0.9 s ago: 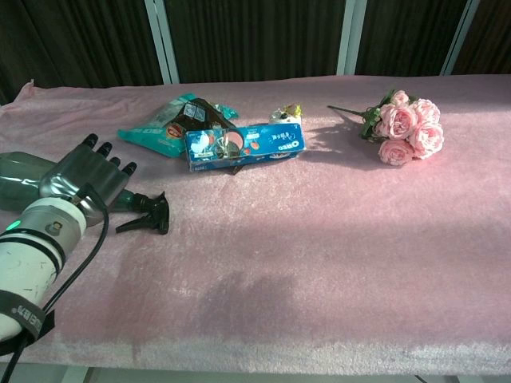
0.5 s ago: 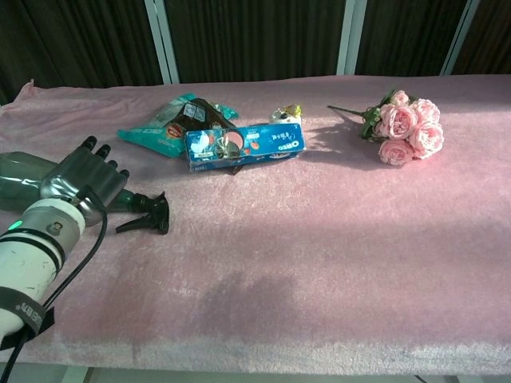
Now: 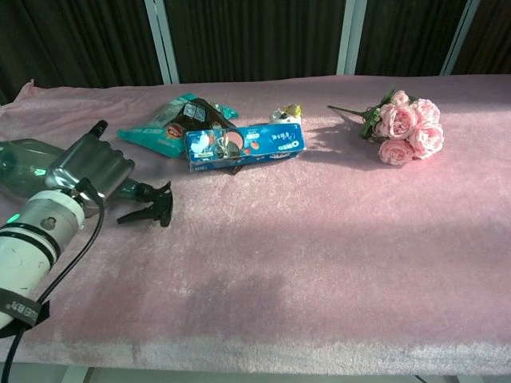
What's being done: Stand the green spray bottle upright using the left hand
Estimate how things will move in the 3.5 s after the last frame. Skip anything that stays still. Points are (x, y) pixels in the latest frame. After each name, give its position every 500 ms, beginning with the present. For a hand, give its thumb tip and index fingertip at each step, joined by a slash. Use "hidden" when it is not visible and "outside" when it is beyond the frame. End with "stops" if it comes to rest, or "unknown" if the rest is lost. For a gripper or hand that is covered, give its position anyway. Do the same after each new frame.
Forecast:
green spray bottle: (62, 176) (83, 135) (89, 119) (81, 137) (81, 144) stops
left robot hand: (78, 199)/(121, 177) (84, 135)/(81, 110) (73, 99)/(46, 70) (61, 114)/(37, 82) (65, 128)/(41, 86) (52, 148)/(36, 86) (38, 164)/(31, 89) outside

